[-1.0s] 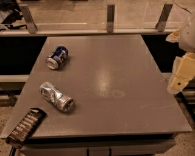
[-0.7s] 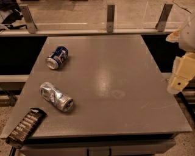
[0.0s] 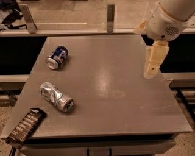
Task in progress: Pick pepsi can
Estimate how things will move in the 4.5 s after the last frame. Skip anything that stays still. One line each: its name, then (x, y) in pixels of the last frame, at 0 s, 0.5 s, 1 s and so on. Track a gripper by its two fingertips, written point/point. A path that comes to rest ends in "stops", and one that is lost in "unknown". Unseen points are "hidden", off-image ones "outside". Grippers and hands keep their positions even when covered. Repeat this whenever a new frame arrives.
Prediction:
blue pepsi can: (57, 58) (57, 58) (57, 58) (57, 58) (57, 58) (57, 58) (57, 58) (57, 58) (56, 58) (53, 49)
robot gripper with yellow fingers: (148, 77)/(134, 31) (123, 63)/(104, 17) (114, 58)/(93, 12) (102, 56)/(72, 19) (92, 57)/(57, 29) (82, 60)/(43, 41) (75, 63)/(39, 50) (69, 66)/(40, 57) (62, 65)/(46, 59) (60, 59)/(43, 52)

